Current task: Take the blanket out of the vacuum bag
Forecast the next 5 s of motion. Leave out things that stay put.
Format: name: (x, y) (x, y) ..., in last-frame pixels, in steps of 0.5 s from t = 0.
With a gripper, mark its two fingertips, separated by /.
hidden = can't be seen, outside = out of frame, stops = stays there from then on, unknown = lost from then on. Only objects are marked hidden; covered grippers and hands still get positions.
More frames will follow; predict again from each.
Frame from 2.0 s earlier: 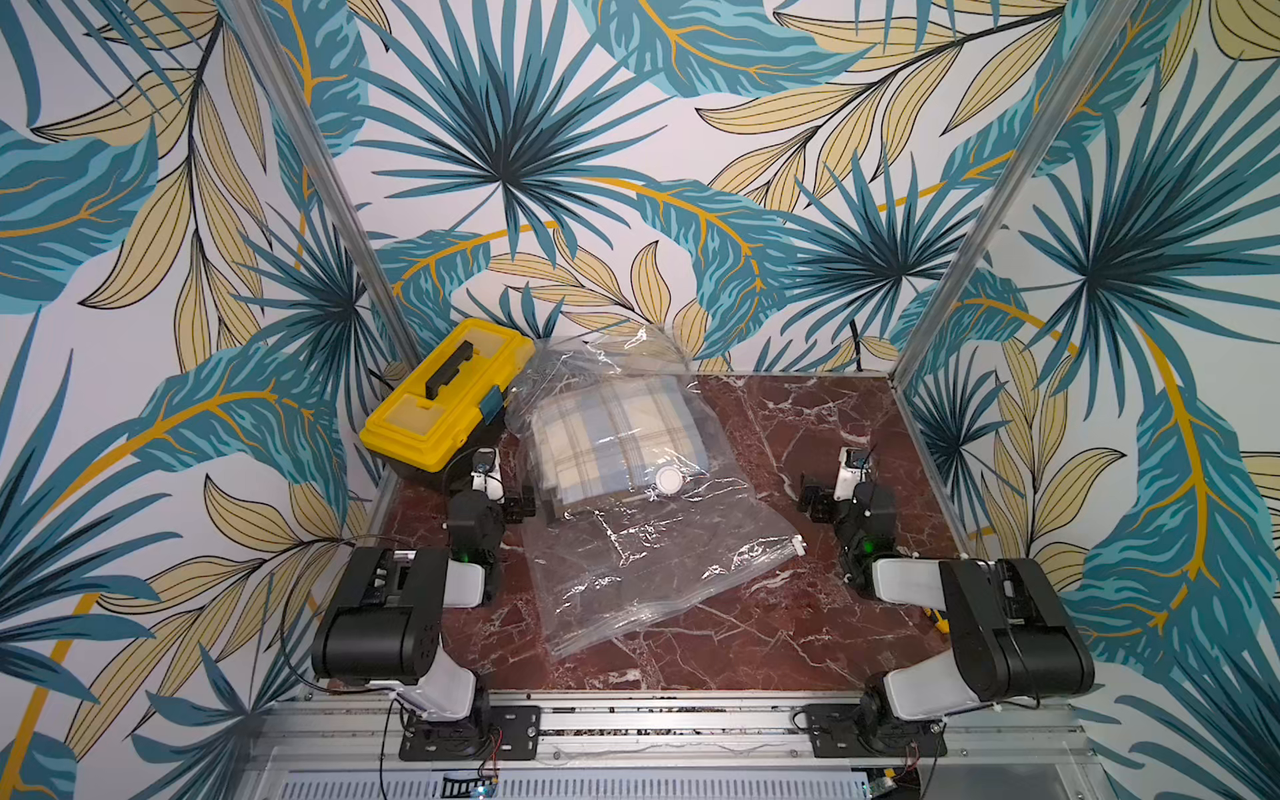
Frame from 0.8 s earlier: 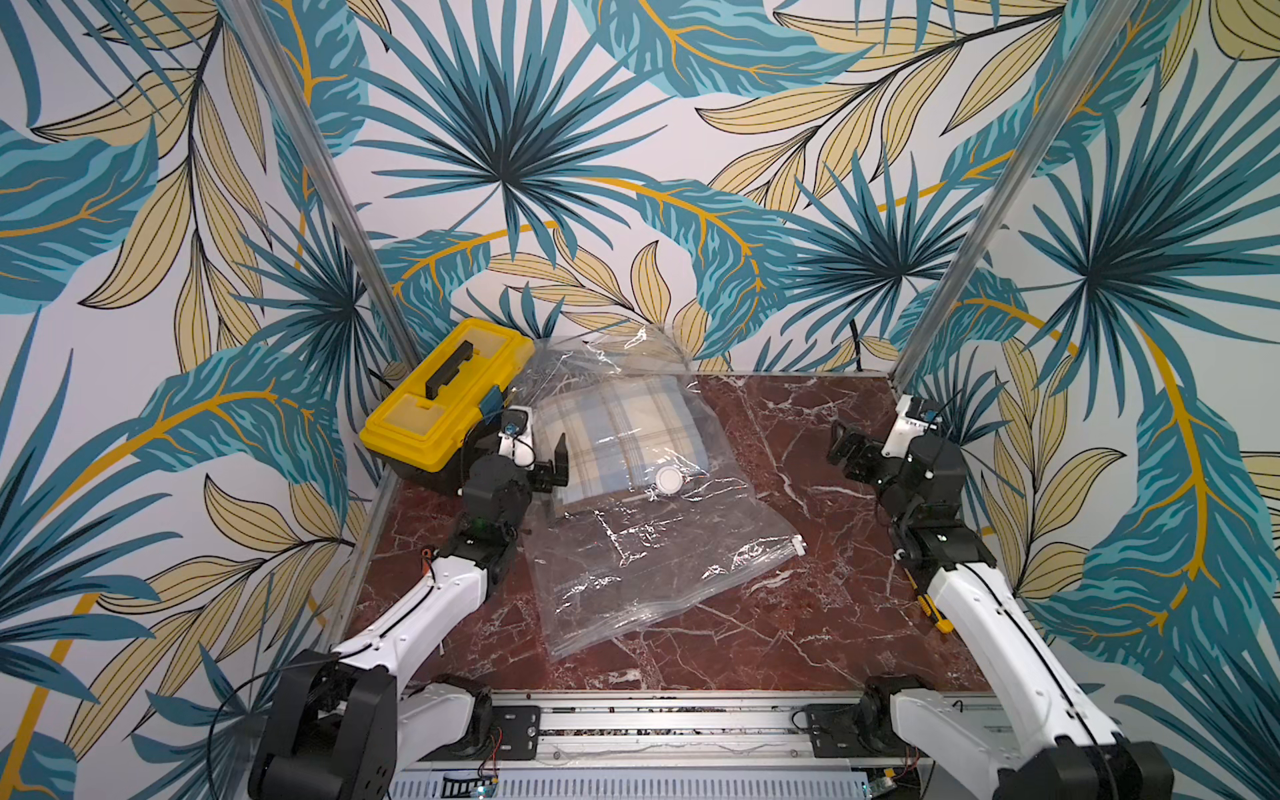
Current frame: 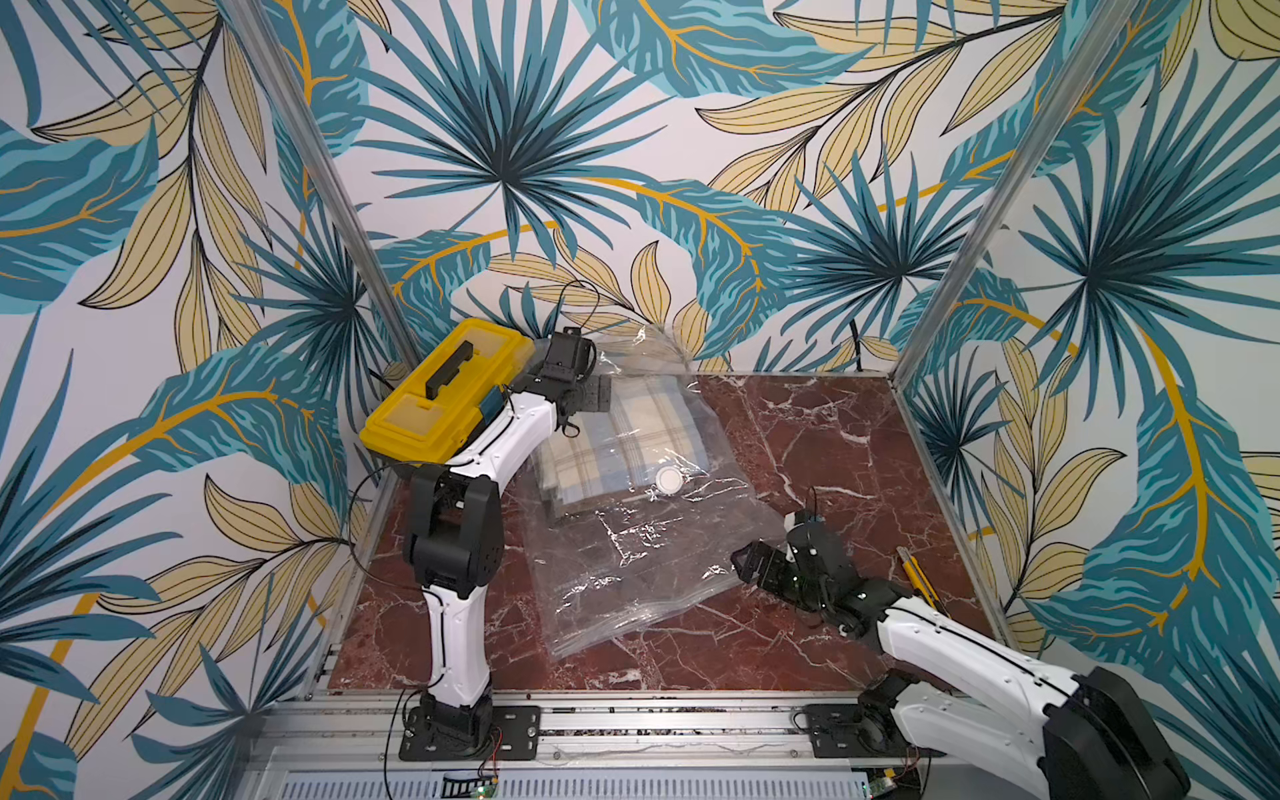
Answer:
plaid blanket: (618, 440) (618, 440) (639, 491) (626, 510) (612, 510) (599, 510) (597, 507) stops
clear plastic vacuum bag: (638, 492) (634, 492) (648, 531) (632, 533) (606, 527) (603, 529) (610, 532) (612, 532) (612, 531) (609, 526) (602, 512)
robot's left gripper: (554, 390)/(600, 390) (566, 411)/(602, 400) (582, 464)/(626, 465) (530, 499)/(577, 496) (526, 482)/(575, 482) (570, 487)/(625, 496) (660, 537)/(707, 567) (739, 571)/(782, 613) (741, 580)/(779, 623) (733, 571)/(734, 571) (663, 507)/(663, 507)
robot's right gripper: (733, 558)/(772, 576) (703, 551)/(740, 565) (697, 528)/(737, 539) (665, 483)/(700, 492) (655, 490)/(689, 500) (672, 485)/(715, 489) (778, 489)/(829, 498) (835, 498)/(882, 521) (845, 516)/(890, 543) (839, 515)/(881, 542) (817, 498)/(846, 520)

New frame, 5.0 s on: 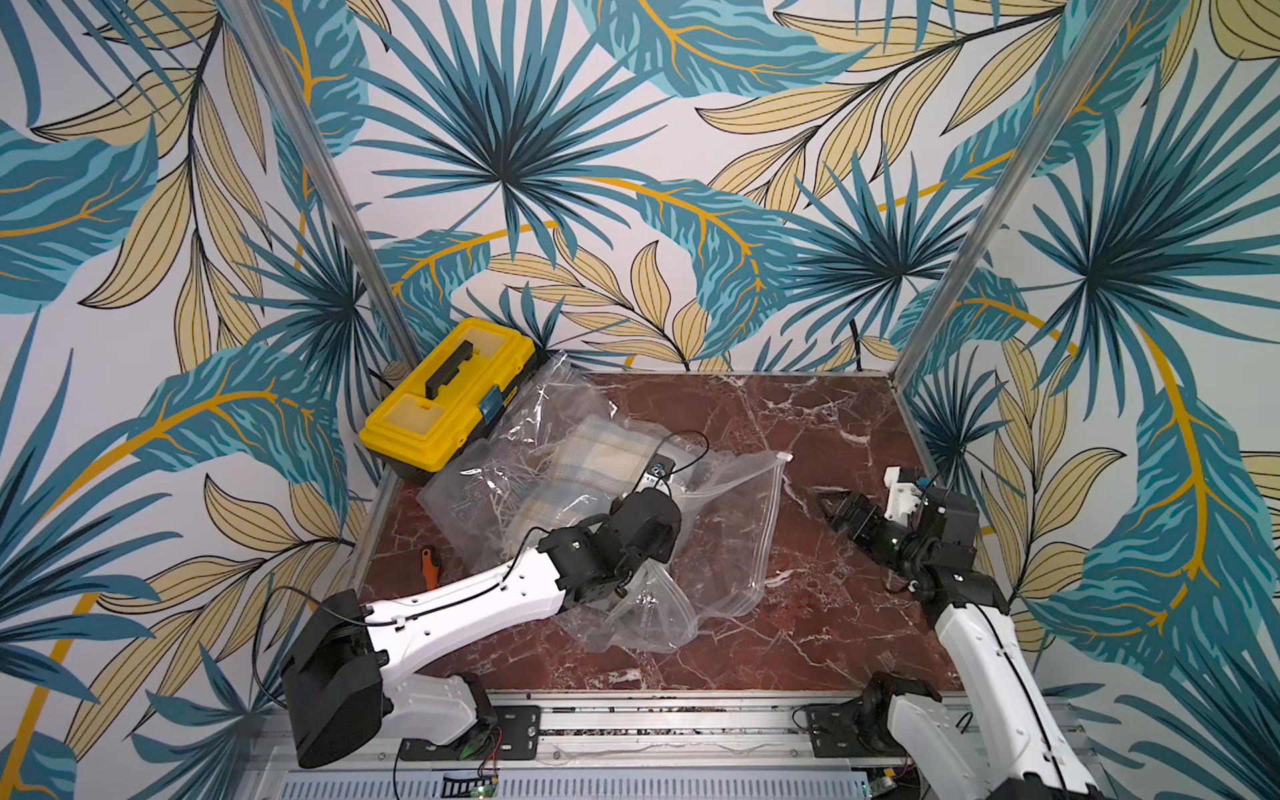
plaid blanket: (596, 500) (600, 500) (604, 500) (606, 500) (606, 500) (606, 500) (606, 500) (608, 500) (612, 506) (636, 520) (664, 536)
robot's left gripper: (663, 507)/(663, 507) (730, 477)/(730, 477) (702, 488)/(702, 488) (675, 480)/(675, 480) (679, 486)/(679, 486) (674, 487)/(674, 487) (673, 484)/(673, 484) (681, 483)/(681, 483) (690, 482)/(690, 482) (682, 468)/(682, 468) (685, 472)/(685, 472)
robot's right gripper: (817, 498)/(846, 520) (783, 501)/(804, 515) (710, 528)/(730, 535) (670, 491)/(691, 496) (667, 492)/(687, 496) (660, 487)/(677, 490) (664, 484)/(664, 484) (664, 474)/(665, 474) (676, 498)/(676, 498) (687, 495)/(687, 495) (708, 494)/(708, 494)

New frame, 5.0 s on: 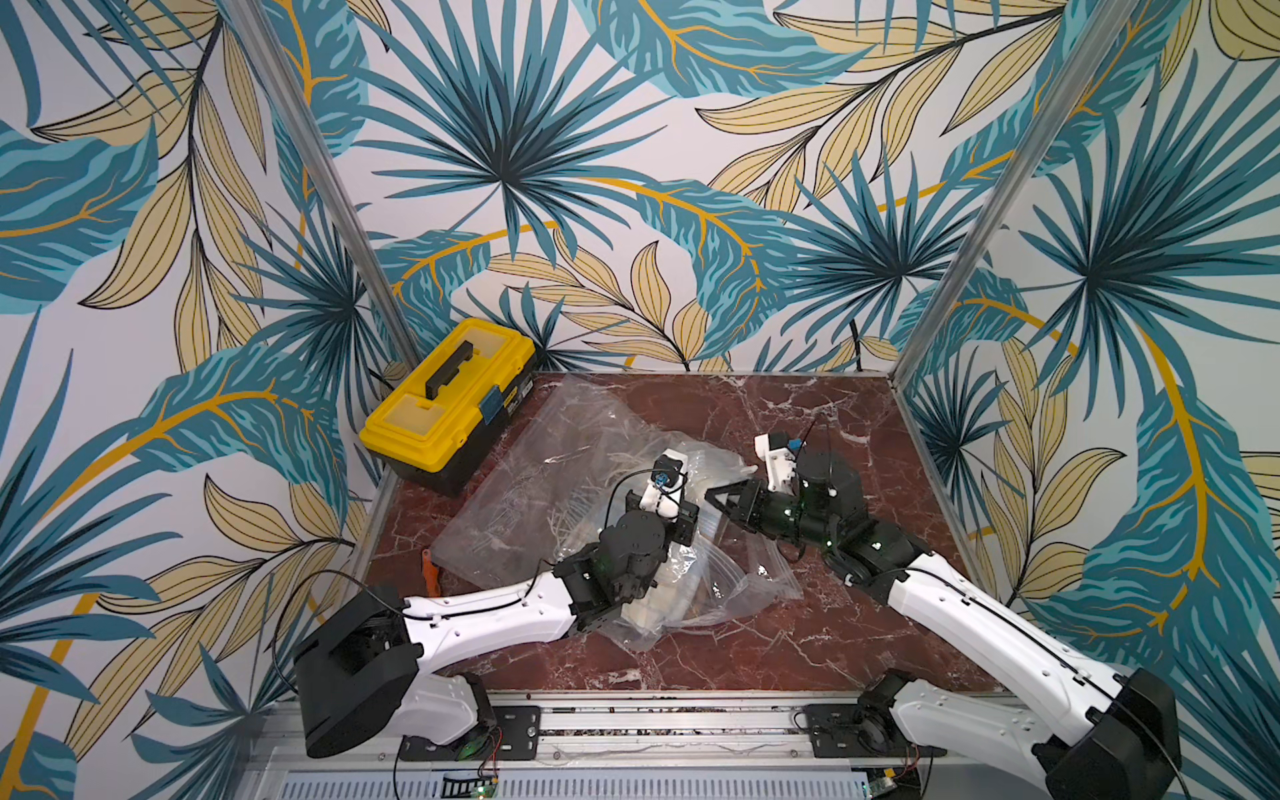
plaid blanket: (664, 536) (676, 554) (676, 554) (676, 554) (676, 554) (676, 554) (676, 554) (678, 553) (690, 553) (713, 545) (739, 529)
clear plastic vacuum bag: (604, 518) (604, 520) (604, 520) (604, 520) (604, 520) (604, 520) (604, 520) (605, 520) (614, 521) (629, 523) (645, 524)
robot's right gripper: (708, 494)/(708, 494) (724, 543)/(724, 543) (718, 551)/(737, 555) (723, 550)/(750, 556) (740, 550)/(773, 556) (743, 531)/(775, 539) (735, 532)/(763, 541) (737, 526)/(738, 526) (749, 507)/(749, 507) (777, 489)/(777, 489) (793, 443)/(794, 443)

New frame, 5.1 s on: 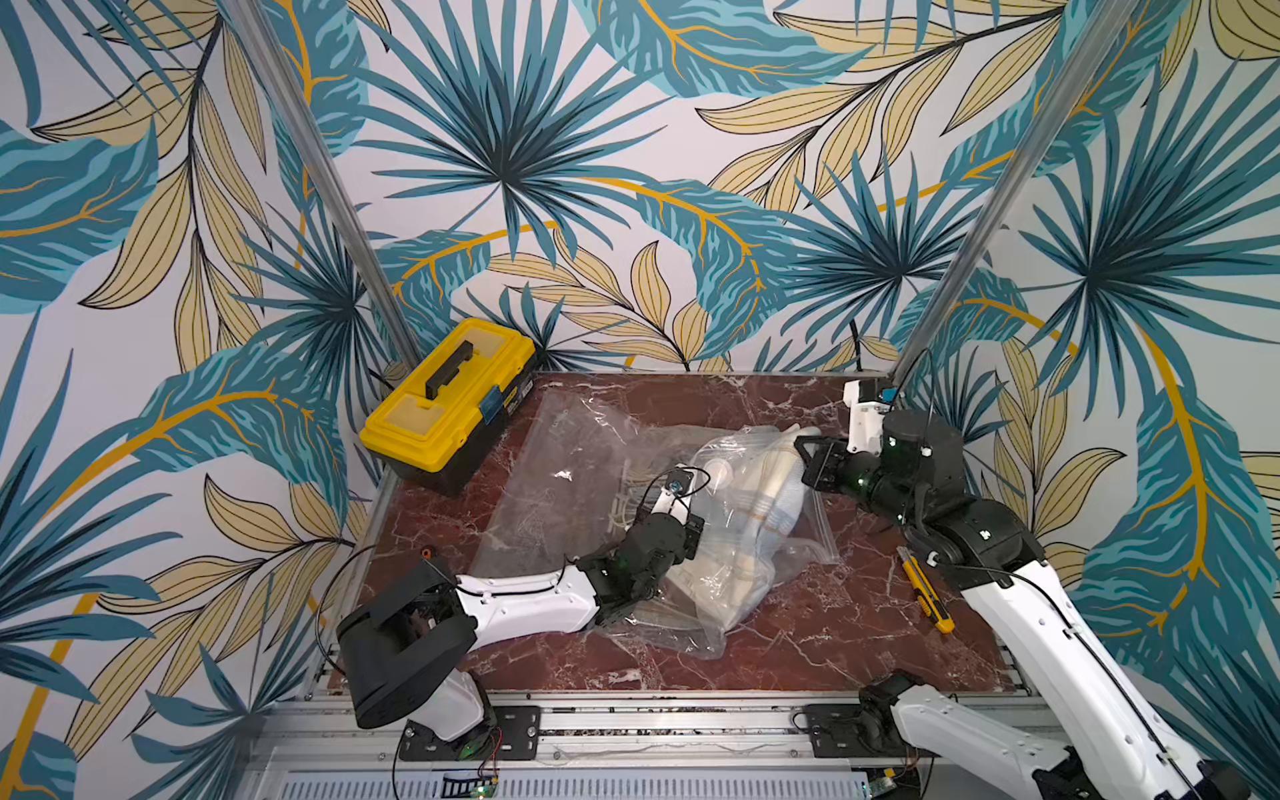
plaid blanket: (744, 526) (757, 517) (780, 502) (836, 439) (849, 434) (876, 428) (872, 430) (863, 438) (838, 404) (810, 359) (807, 373)
clear plastic vacuum bag: (648, 524) (655, 524) (664, 524) (670, 528) (672, 530) (658, 530) (608, 540) (590, 551) (582, 559) (574, 568) (573, 569)
brown folded cloth: (674, 550) (680, 548) (686, 546) (688, 548) (688, 550) (679, 553) (647, 562) (631, 576) (616, 589) (601, 603) (600, 605)
robot's left gripper: (690, 496)/(690, 496) (700, 500)/(700, 500) (708, 502)/(708, 502) (711, 517)/(711, 517) (753, 536)/(753, 536) (735, 521)/(735, 521) (677, 514)/(677, 514) (658, 518)/(658, 518) (640, 537)/(640, 537) (652, 542)/(652, 542) (661, 547)/(661, 547)
robot's right gripper: (798, 439)/(799, 439) (812, 431)/(812, 431) (839, 398)/(840, 398) (901, 349)/(901, 349) (926, 340)/(927, 340) (948, 338)/(949, 338) (948, 339)/(949, 339) (935, 347)/(935, 347) (860, 323)/(860, 323) (845, 261)/(845, 262) (853, 313)/(853, 313)

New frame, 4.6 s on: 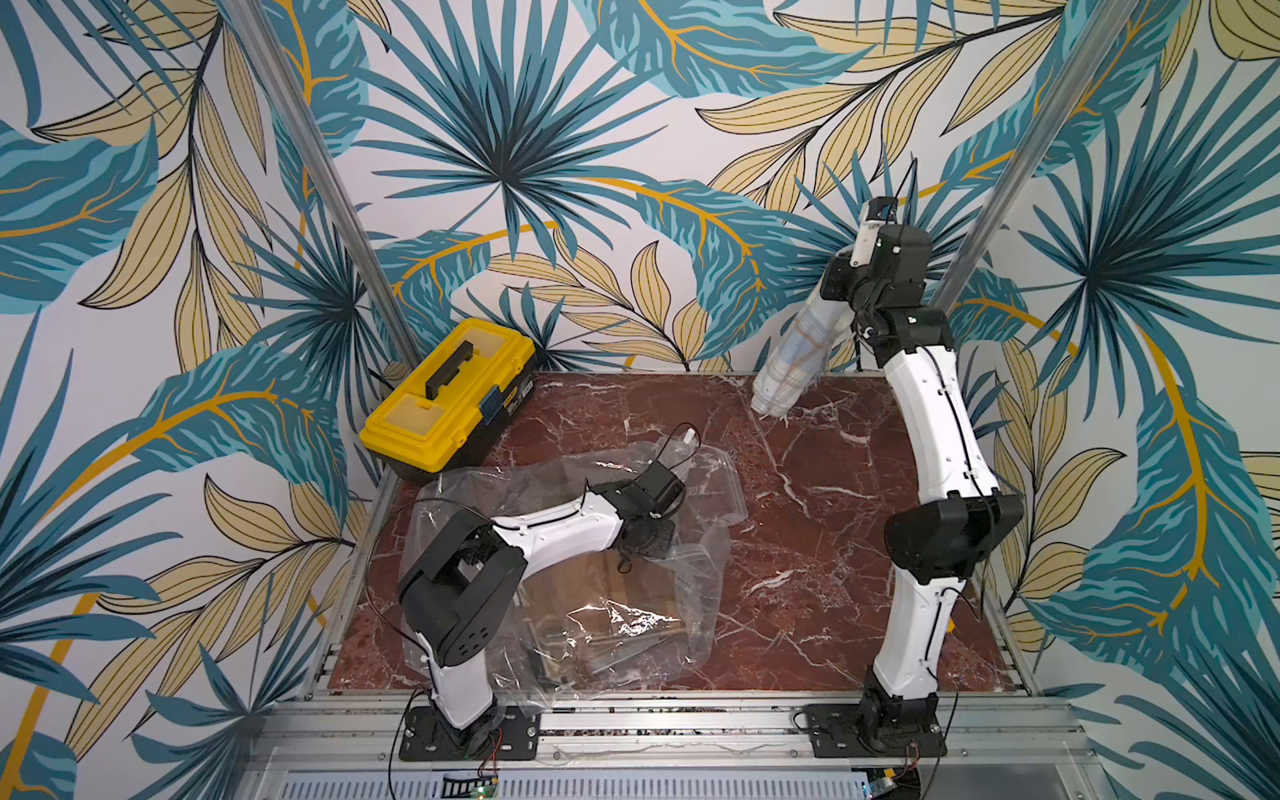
plaid blanket: (804, 350) (808, 379) (813, 407) (819, 434) (830, 453) stops
brown folded cloth: (598, 606) (600, 605) (602, 603) (605, 602) (613, 603) (625, 608) (607, 608) stops
robot's left gripper: (654, 543)/(654, 543) (663, 547)/(663, 547) (669, 547)/(669, 547) (671, 548)/(671, 548) (682, 551)/(682, 551) (690, 553)/(690, 553) (654, 537)/(654, 537) (656, 515)/(656, 515) (648, 516)/(648, 516) (609, 548)/(609, 548) (595, 576)/(595, 576)
robot's right gripper: (841, 258)/(842, 258) (849, 342)/(849, 342) (870, 390)/(871, 390) (880, 450)/(880, 451) (910, 439)/(952, 453) (834, 447)/(868, 460) (832, 456)/(864, 470) (834, 442)/(866, 456) (847, 415)/(881, 429) (718, 451)/(745, 460) (676, 492)/(703, 497)

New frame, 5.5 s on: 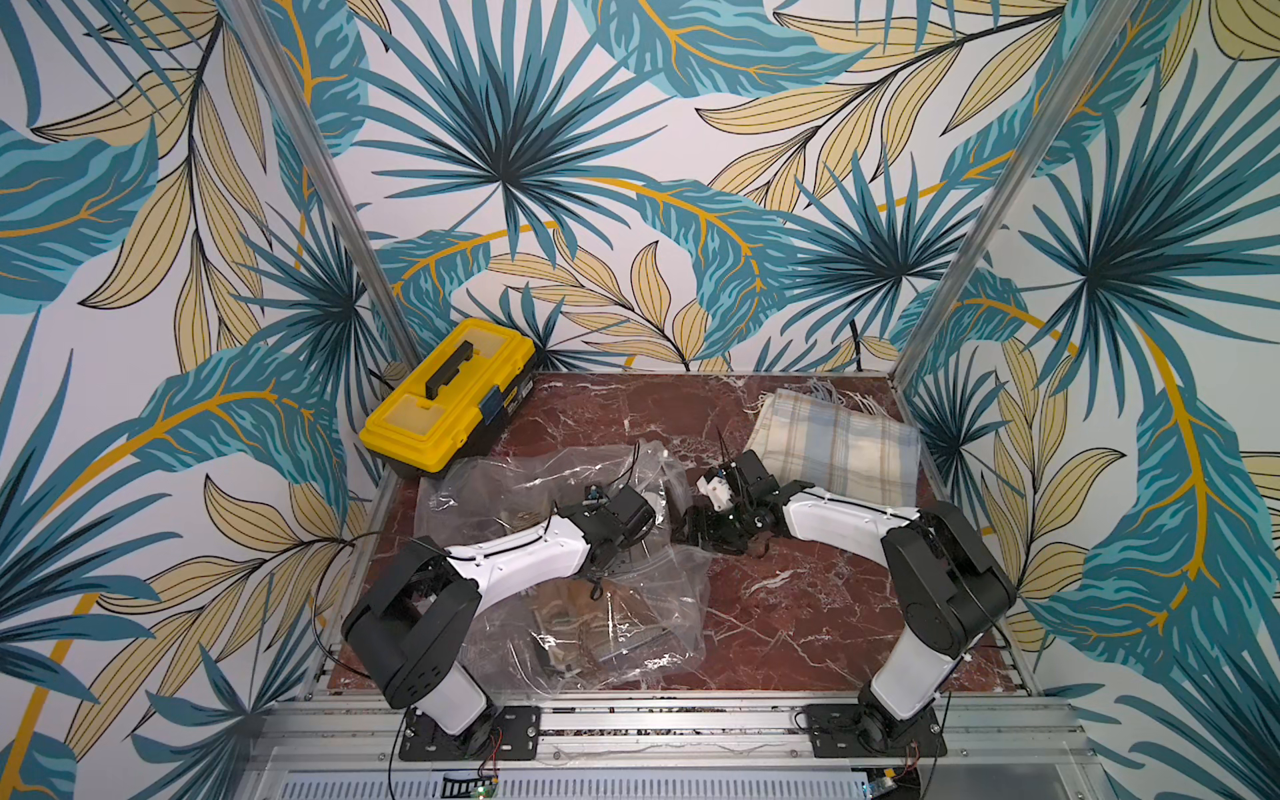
clear plastic vacuum bag: (564, 562) (576, 539) (588, 516) (588, 496) stops
brown folded cloth: (596, 606) (600, 576) (604, 546) (599, 520) (592, 514) (596, 514) (604, 514) stops
robot's left gripper: (601, 561)/(601, 561) (627, 520)/(627, 520) (643, 508)/(643, 508) (649, 497)/(649, 497) (599, 486)/(599, 486) (638, 464)/(638, 464) (665, 464)/(665, 464) (667, 482)/(667, 482) stops
robot's right gripper: (674, 541)/(702, 547) (661, 528)/(687, 536) (656, 529)/(682, 537) (654, 536)/(681, 544) (651, 544)/(679, 546) (684, 507)/(719, 504) (684, 543)/(708, 547) (671, 522)/(694, 526) (675, 526)/(698, 531) (683, 526)/(683, 526) (678, 506)/(678, 507)

